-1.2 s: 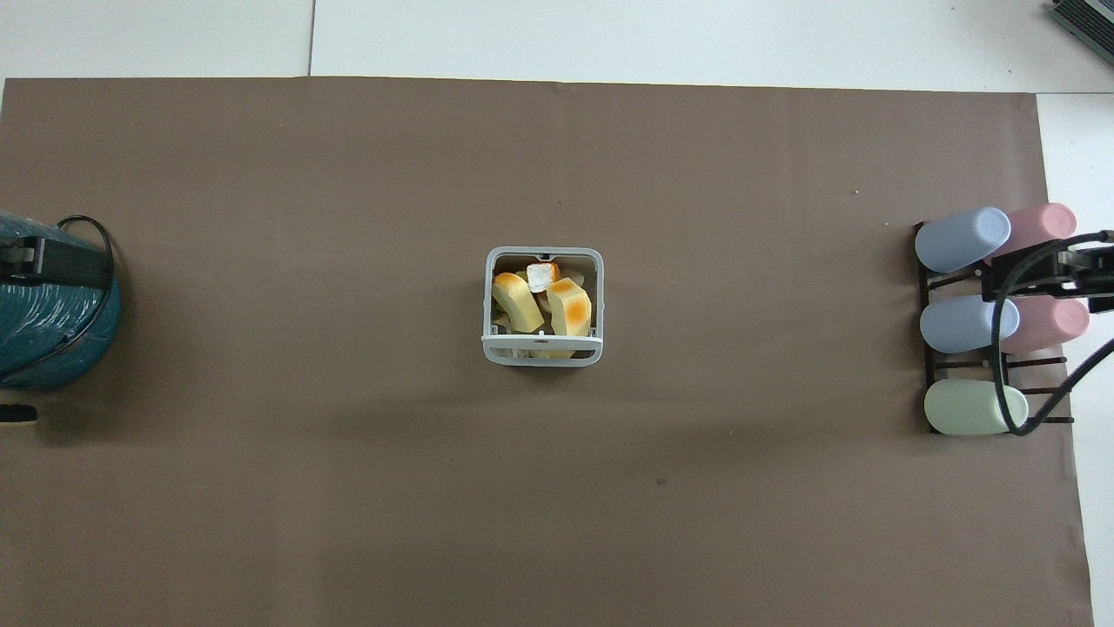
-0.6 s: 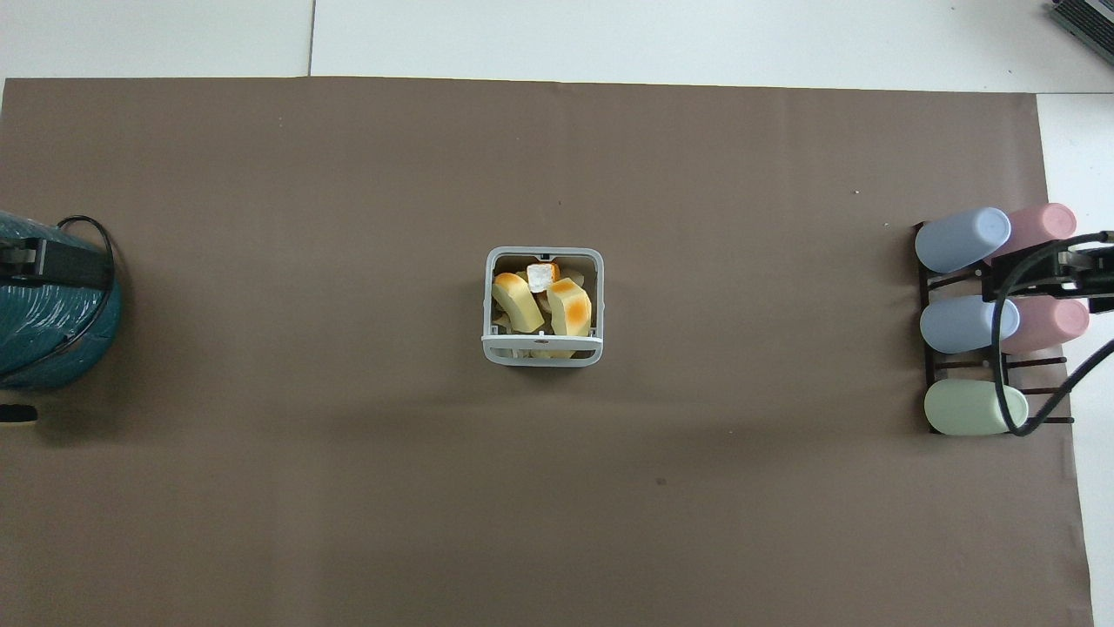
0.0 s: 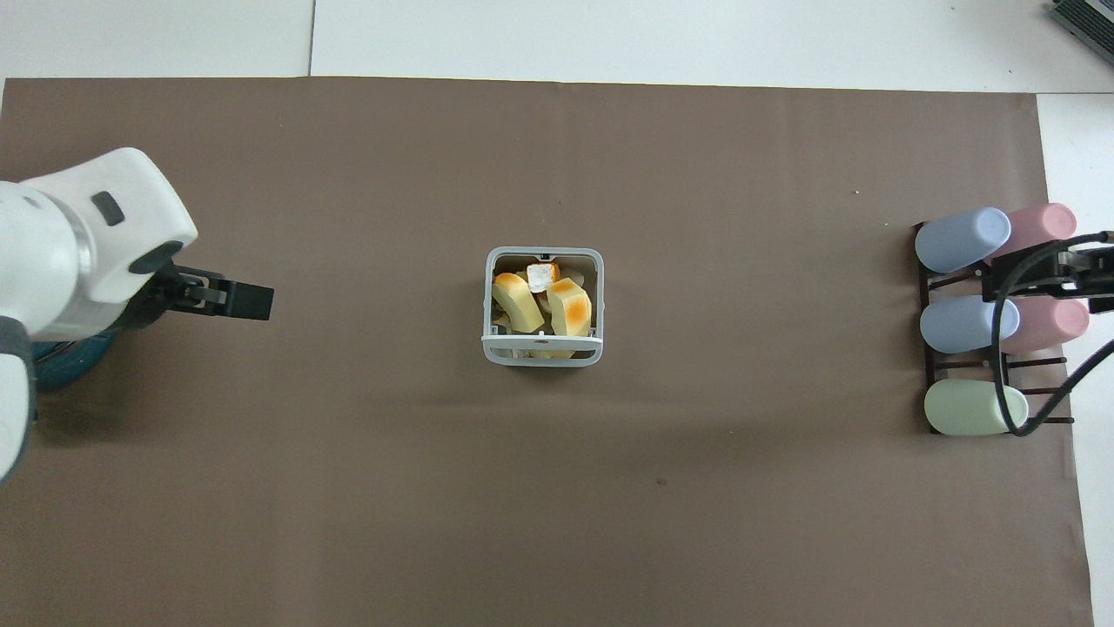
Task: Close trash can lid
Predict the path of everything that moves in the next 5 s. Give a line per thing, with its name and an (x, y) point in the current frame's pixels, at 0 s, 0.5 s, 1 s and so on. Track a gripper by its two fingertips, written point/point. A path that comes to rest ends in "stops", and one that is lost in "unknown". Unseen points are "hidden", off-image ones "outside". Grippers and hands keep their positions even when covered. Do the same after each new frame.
white trash can lid: (543, 348) (543, 348) (543, 348) (543, 338) (543, 312) stops
robot's left gripper: (254, 297)/(161, 279) (403, 362)/(368, 356) (496, 367)/(495, 367) (520, 313)/(519, 313) (516, 285)/(515, 285) (525, 284)/(524, 284) (527, 283)/(526, 283) (513, 301)/(512, 300) (438, 293)/(425, 293) (335, 274)/(259, 269) (191, 258)/(101, 254)

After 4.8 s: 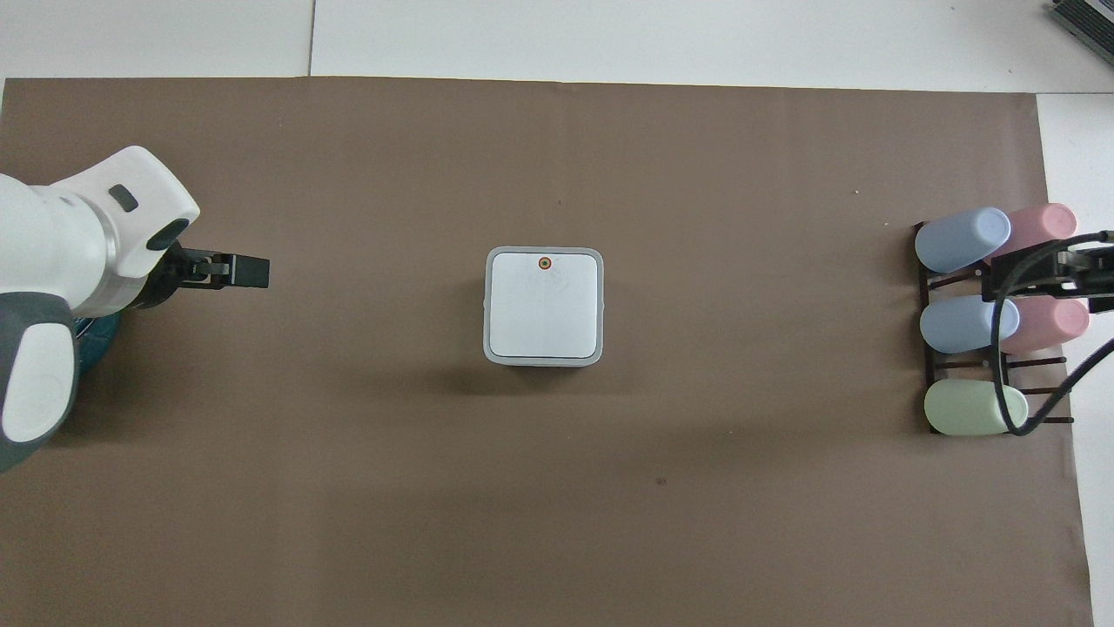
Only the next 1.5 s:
robot's left gripper: (249, 271)/(164, 267) (119, 237)/(18, 233) (51, 228)/outside (58, 277)/outside

